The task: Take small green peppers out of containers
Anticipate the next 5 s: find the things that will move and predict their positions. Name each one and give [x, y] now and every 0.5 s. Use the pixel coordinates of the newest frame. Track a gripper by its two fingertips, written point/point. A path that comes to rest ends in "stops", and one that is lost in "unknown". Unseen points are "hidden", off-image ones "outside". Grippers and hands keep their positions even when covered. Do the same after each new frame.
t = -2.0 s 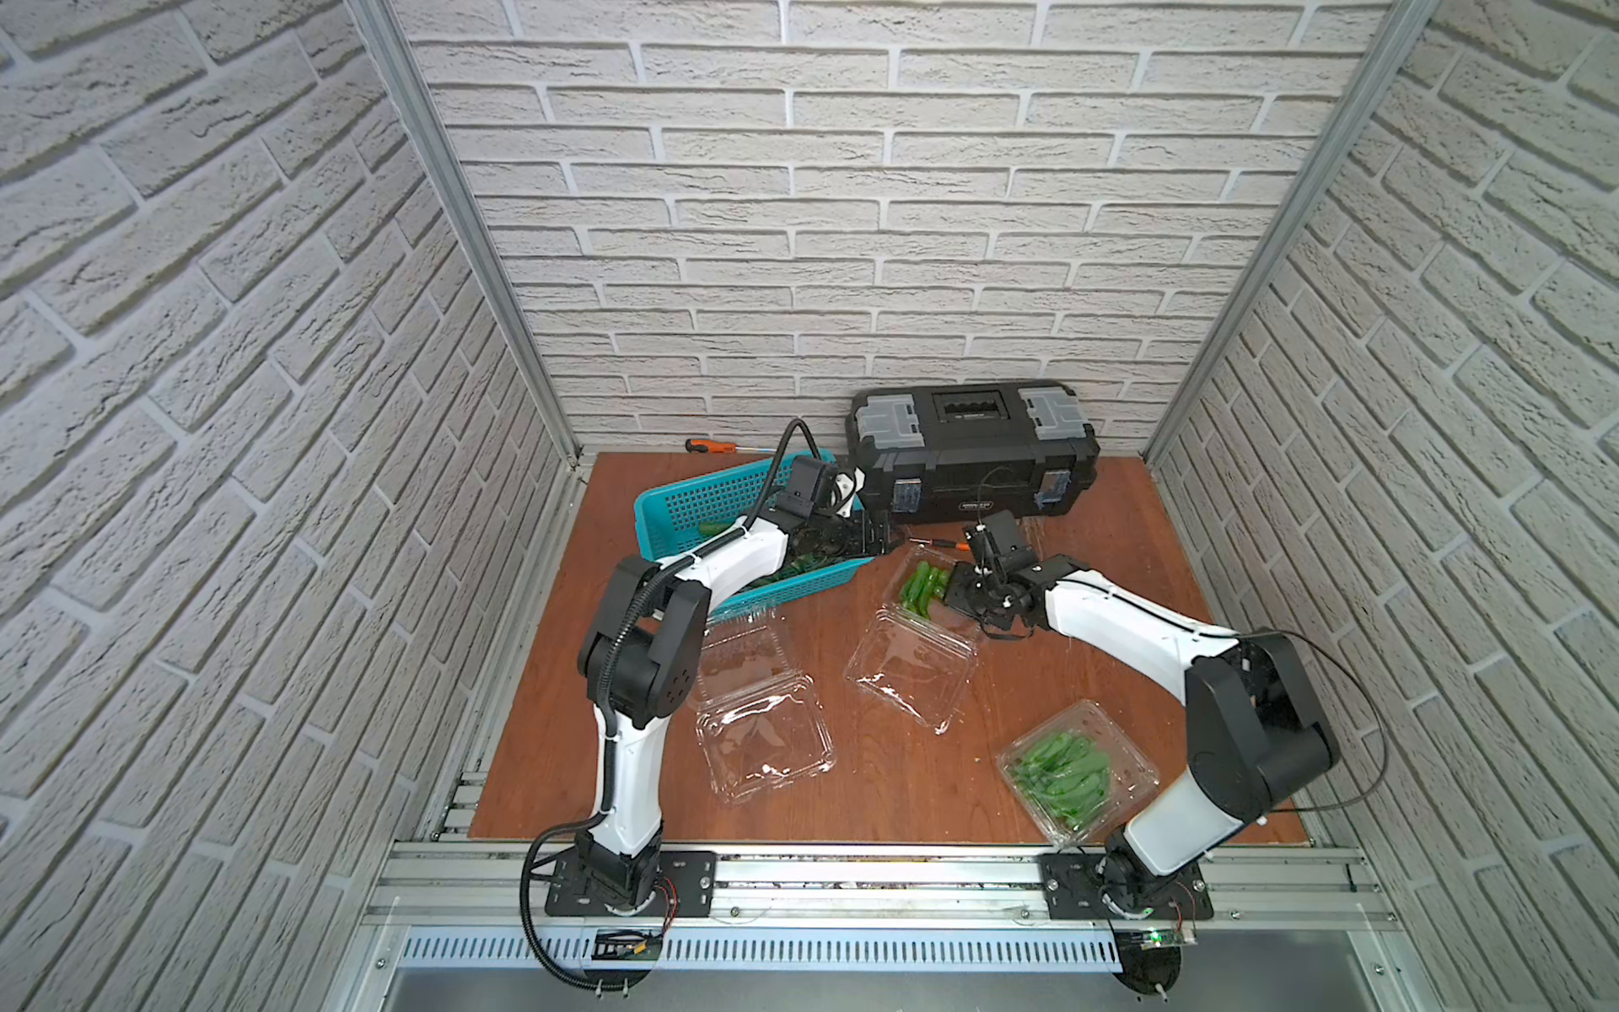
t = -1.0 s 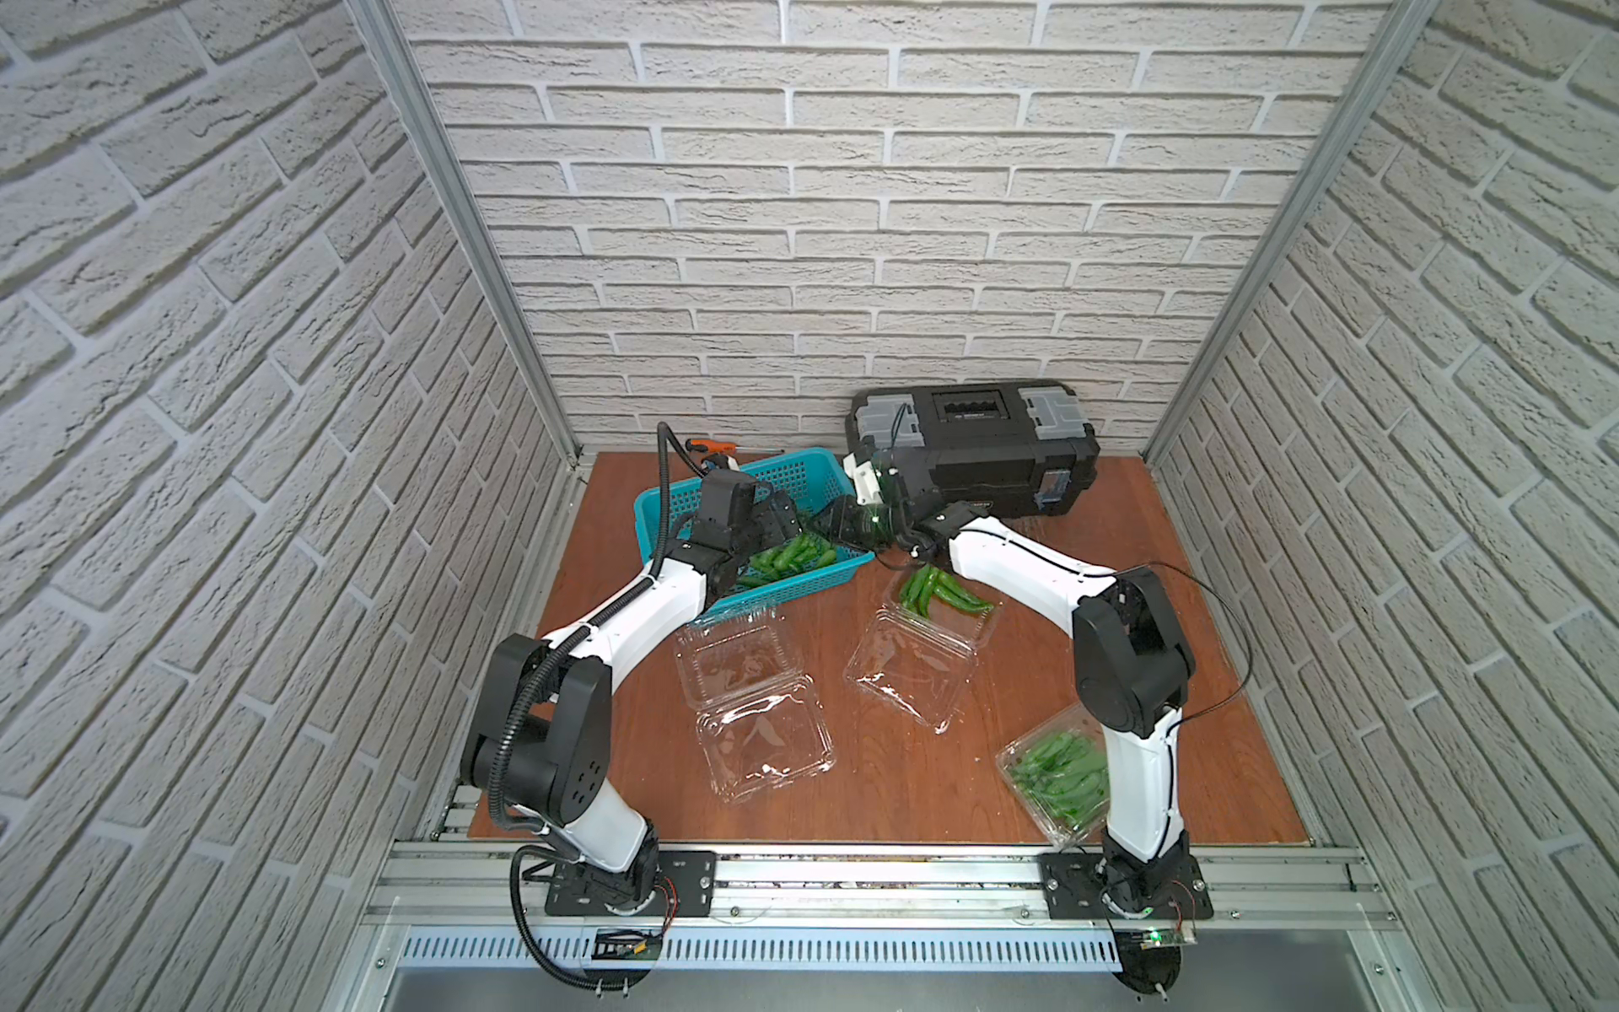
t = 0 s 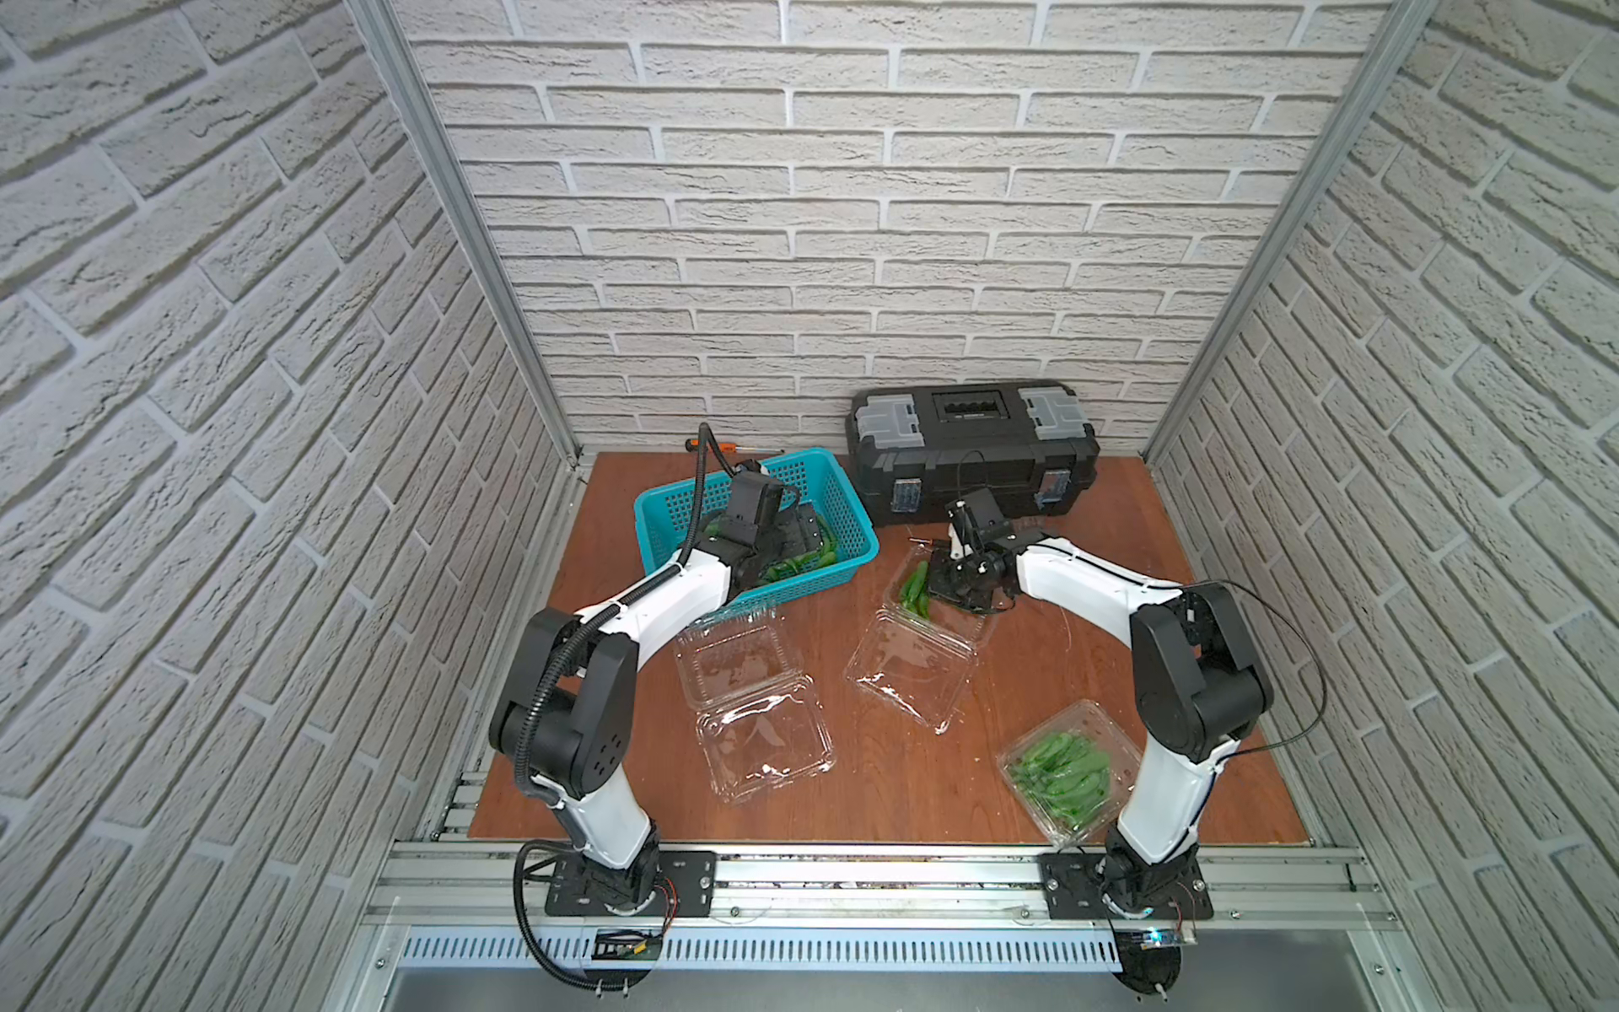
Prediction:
clear plastic clamshell container: [926, 638] [926, 635] [956, 622] [956, 622] [956, 622] [956, 622] [943, 624] [926, 626] [913, 627] stops
robot's left gripper: [765, 540]/[814, 520] [774, 538]/[823, 518] [776, 539]/[824, 519] [767, 540]/[816, 518] [728, 535]/[780, 510] [888, 525]/[938, 540] [924, 585]/[967, 611] [917, 577]/[958, 603] [897, 570]/[931, 585] [893, 581]/[915, 590] [908, 589]/[909, 589]
robot's right gripper: [924, 586]/[939, 590] [905, 585]/[918, 589] [911, 579]/[914, 580] [890, 549]/[893, 550] [814, 499]/[826, 501] [1008, 532]/[1021, 540] [981, 590]/[993, 596] [957, 607]/[969, 614] [970, 597]/[982, 604] stops

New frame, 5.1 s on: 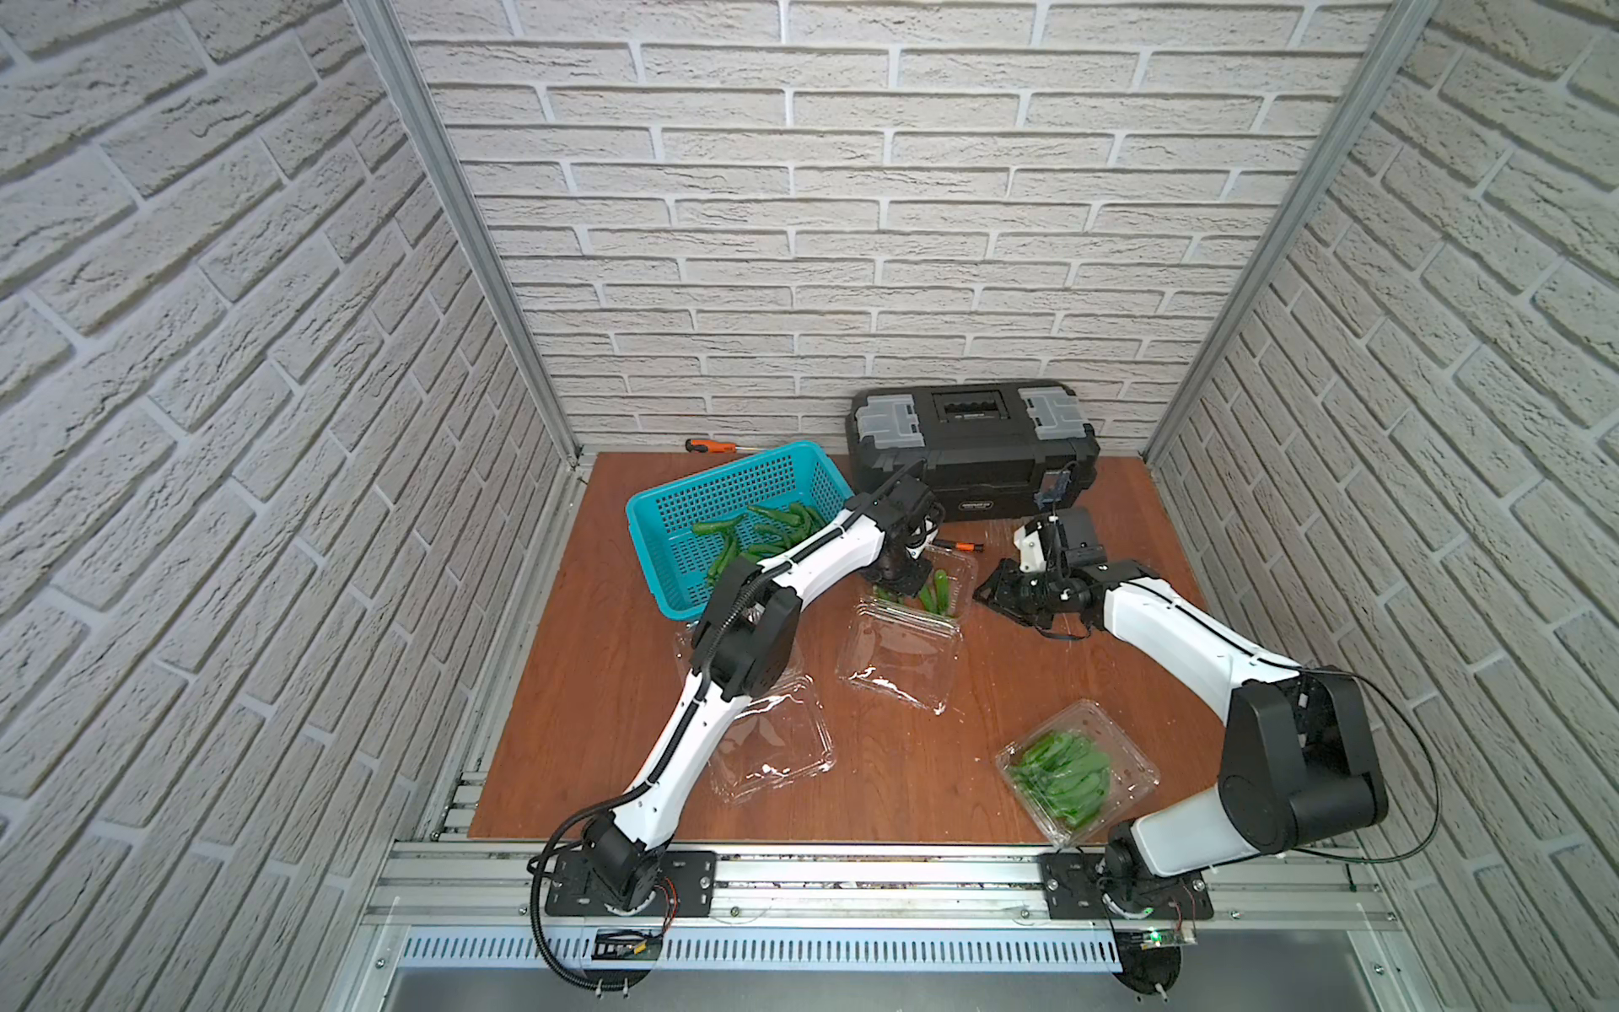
robot's left gripper: [909, 589]/[911, 590] [887, 539]/[890, 539] [739, 544]/[780, 516] [746, 543]/[790, 515] [754, 540]/[798, 514] [737, 545]/[783, 518] [736, 535]/[787, 513] [764, 537]/[814, 517] stops
robot's right gripper: [973, 592]/[986, 599] [947, 581]/[960, 585] [914, 585]/[928, 586] [914, 600]/[927, 599] [921, 599]/[926, 599] [884, 526]/[888, 526] [826, 501]/[836, 504] [905, 556]/[918, 557] [922, 609]/[935, 610] [918, 607]/[925, 607] [928, 595]/[942, 594]

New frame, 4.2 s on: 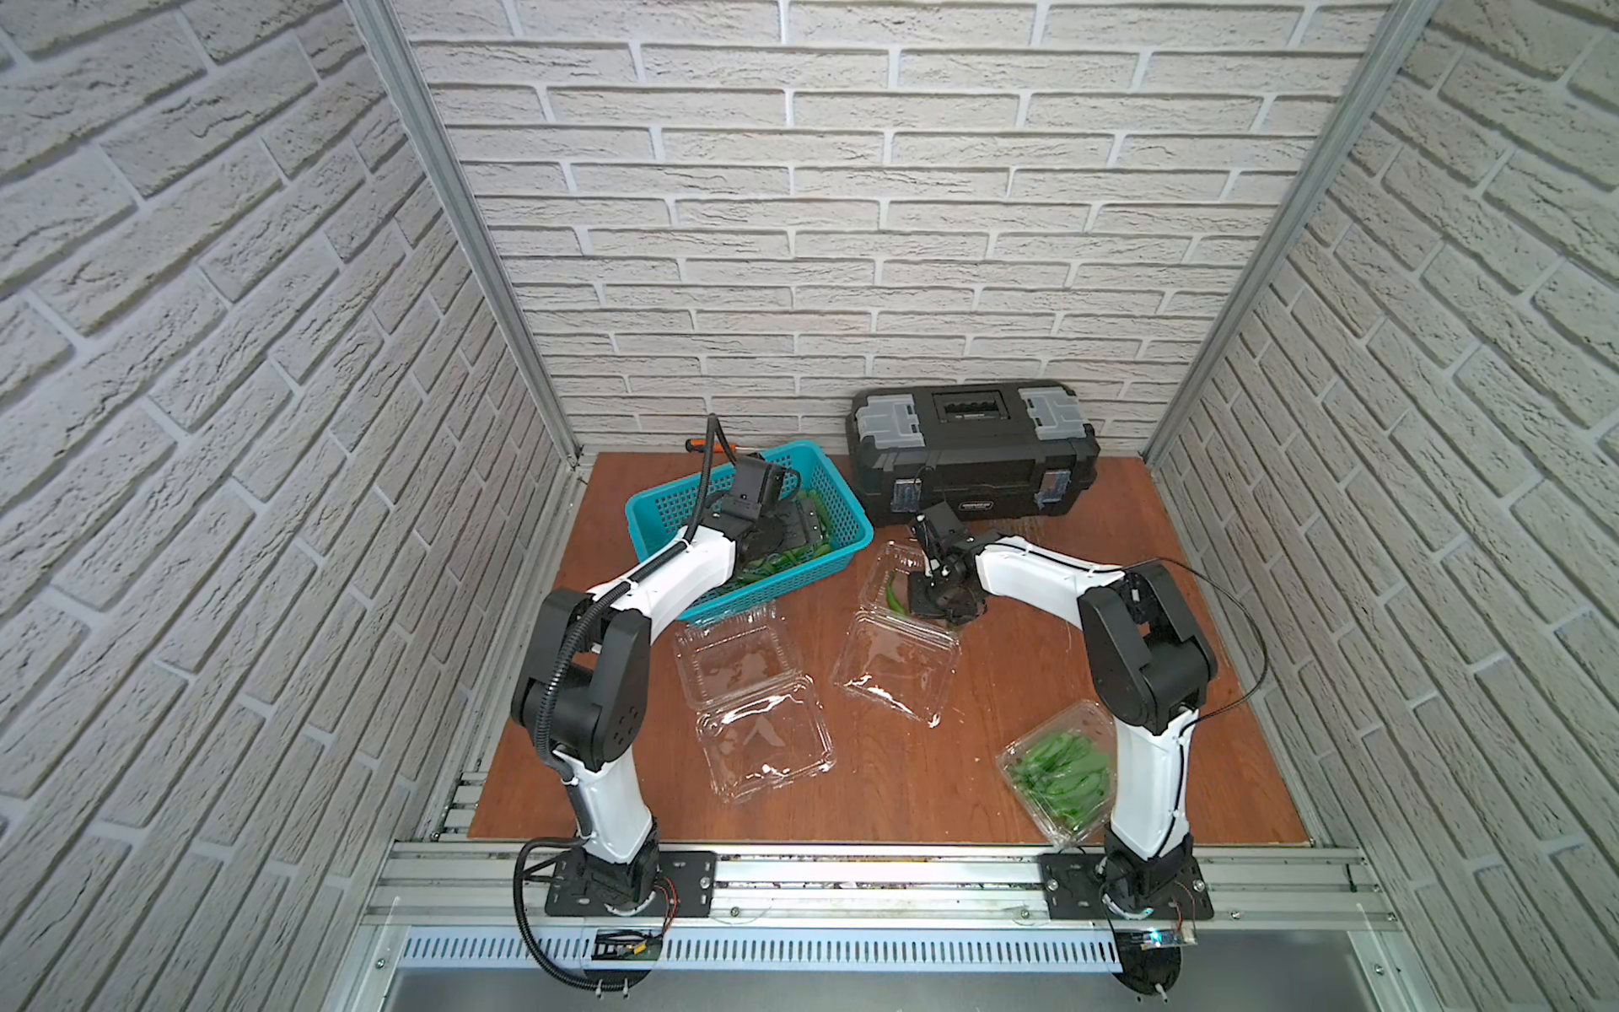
robot's left gripper: [765, 539]/[815, 519] [767, 539]/[816, 519] [769, 540]/[818, 519] [768, 540]/[818, 519] [769, 540]/[820, 524] [891, 565]/[940, 581] [883, 601]/[931, 620] [880, 601]/[923, 619] [876, 592]/[922, 619] [905, 586]/[941, 625] [907, 609]/[930, 633]
robot's right gripper: [919, 607]/[930, 608] [921, 603]/[933, 603] [929, 602]/[943, 602] [923, 603]/[927, 603] [839, 475]/[848, 477] [958, 564]/[968, 568] [996, 566]/[1006, 571] stops

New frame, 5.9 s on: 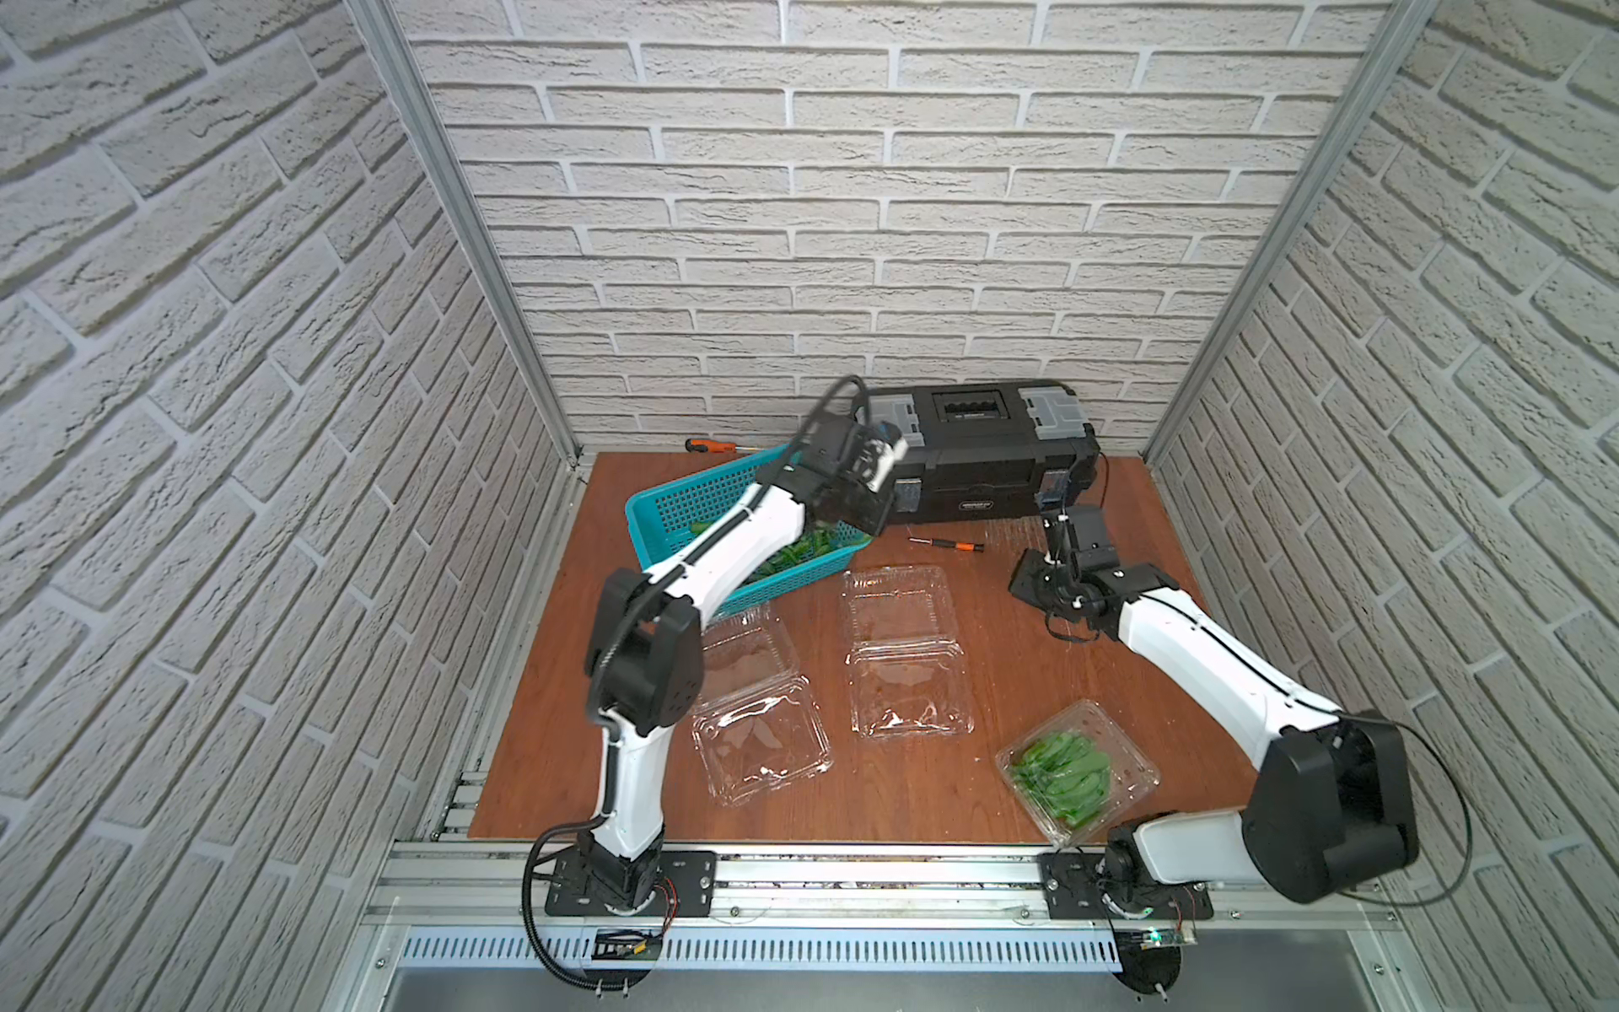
clear plastic clamshell container: [906, 653] [906, 653] [906, 653] [893, 650] [883, 650] [875, 654] [868, 658] stops
clear clamshell container full of green peppers: [1075, 772] [1075, 772] [1073, 772] [1002, 713] [992, 701] [984, 700] [976, 698] [971, 698] [974, 696] [979, 690] [984, 684]
robot's left gripper: [889, 508]/[891, 509] [742, 526]/[787, 500] [813, 499]/[863, 486] [862, 515]/[909, 513] [919, 561]/[962, 578] [945, 597]/[984, 620] [939, 598]/[978, 623] [890, 600]/[931, 621] [874, 627]/[916, 654] [879, 633]/[918, 667] [901, 616]/[938, 653]
robot's right gripper: [1020, 577]/[1031, 582] [1115, 657]/[1146, 682] [1121, 755]/[1157, 784] [1019, 671]/[1043, 684] [997, 606]/[1020, 615] [1014, 694]/[1037, 703] [997, 676]/[1021, 686] [982, 665]/[1005, 672] [983, 650]/[1005, 657] [982, 636]/[1003, 643] [987, 629]/[1008, 637]

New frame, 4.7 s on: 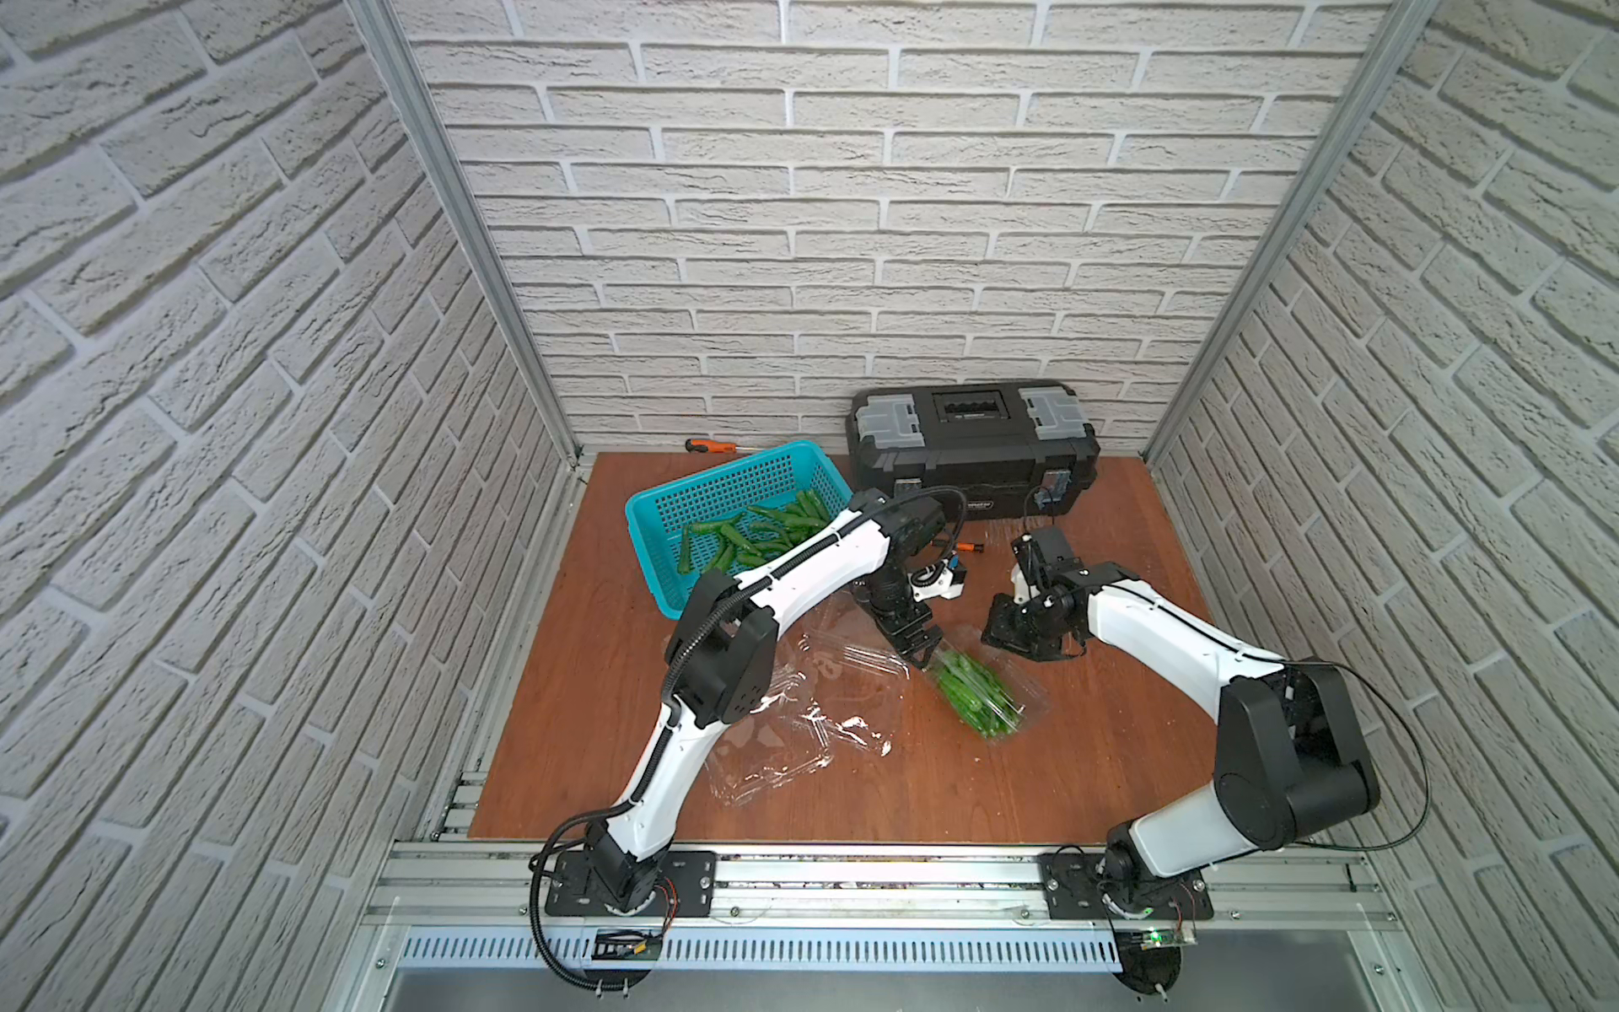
clear clamshell container full of green peppers: [981, 688] [986, 682] [987, 681] [987, 681] [975, 681] [960, 681] [952, 675] [954, 660] [955, 646] [949, 630] [939, 620]
robot's left gripper: [890, 629]/[928, 664] [907, 601]/[945, 638] [892, 633]/[921, 672] [823, 581]/[863, 602] [949, 577]/[988, 603] [936, 612]/[975, 635] [929, 610]/[966, 631] [928, 587]/[966, 610] [947, 588]/[986, 624] [945, 593]/[983, 631] [933, 593]/[966, 627]
robot's right gripper: [982, 636]/[1003, 643] [985, 624]/[1007, 633] [1010, 626]/[1036, 637] [1010, 645]/[1035, 655] [1001, 653]/[1024, 664] [985, 653]/[1007, 664] [963, 653]/[979, 662] [971, 651]/[971, 651] [994, 608]/[994, 608] [981, 603]/[981, 603] [969, 594]/[969, 594]

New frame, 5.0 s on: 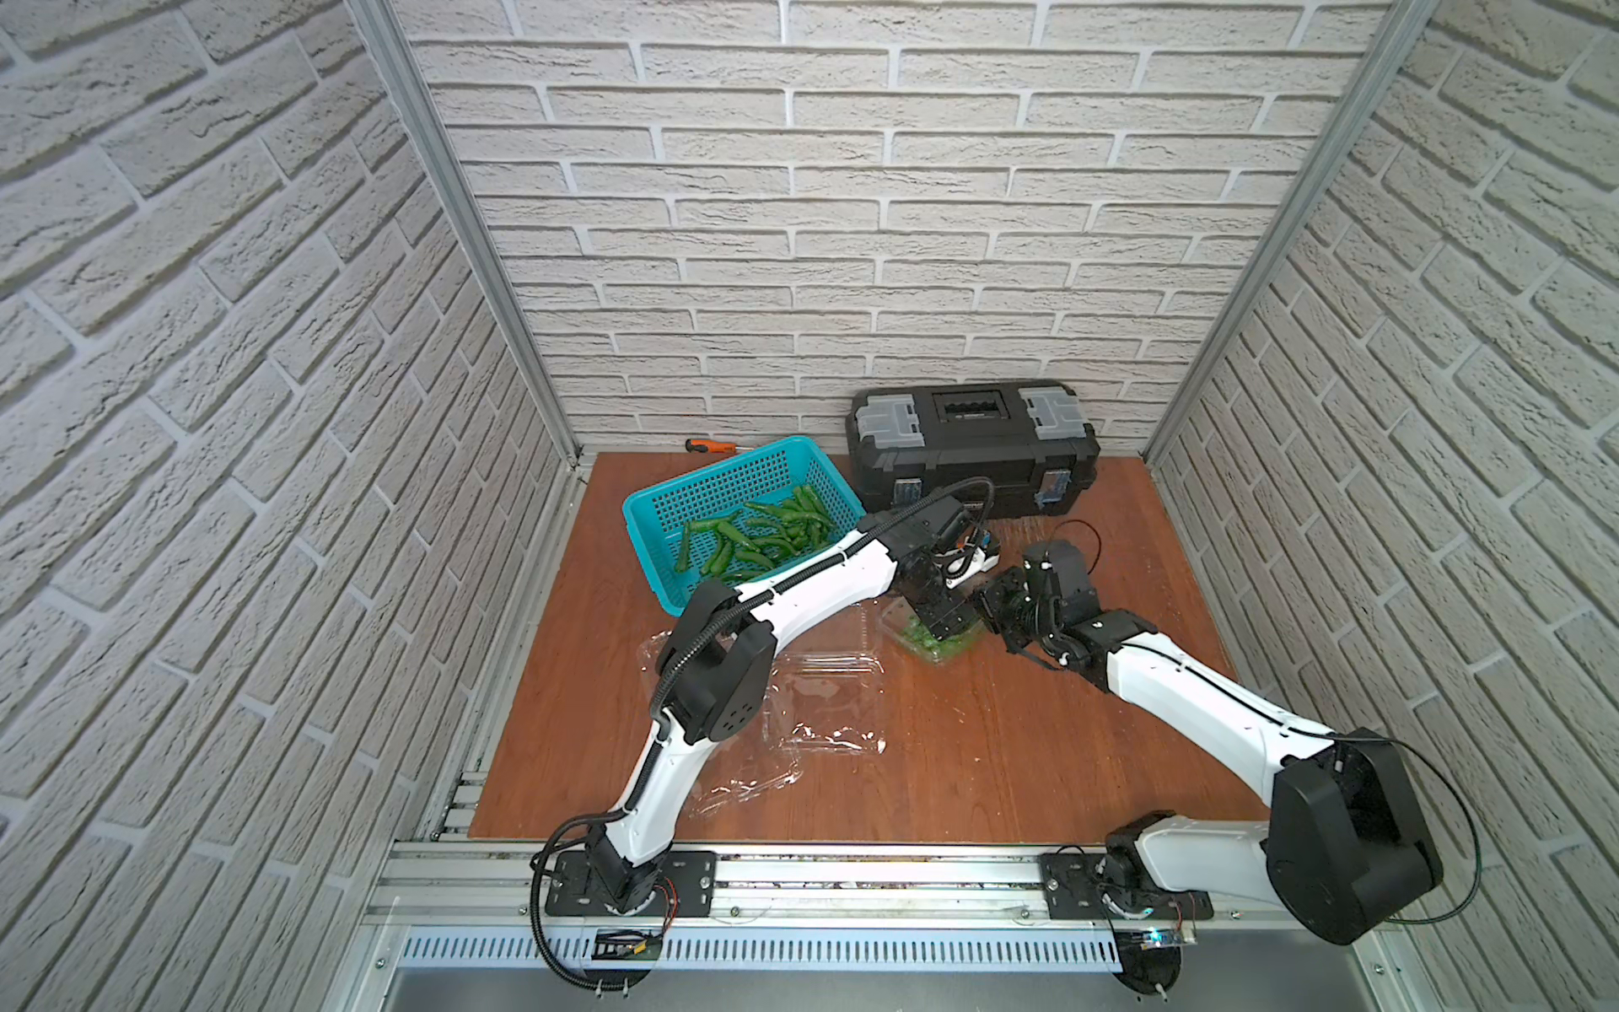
clear clamshell container full of green peppers: [939, 620] [944, 612] [946, 607] [939, 597] [940, 592] [941, 588] [946, 579] stops
robot's left gripper: [933, 593]/[966, 627] [945, 603]/[945, 604] [946, 589]/[946, 589] [941, 566]/[951, 570] [924, 536]/[961, 539] [868, 471]/[912, 470] [852, 489]/[899, 490] [857, 496]/[904, 498] [857, 501]/[904, 504] [826, 512]/[876, 508] [732, 522]/[785, 500]
robot's right gripper: [969, 594]/[969, 594] [959, 589]/[964, 598] [969, 614]/[982, 630] [982, 629]/[997, 641] [971, 597]/[987, 606] [933, 616]/[953, 629] [933, 604]/[951, 618] [935, 582]/[952, 597] [941, 597]/[944, 600] [935, 564]/[938, 567] [827, 461]/[831, 464]

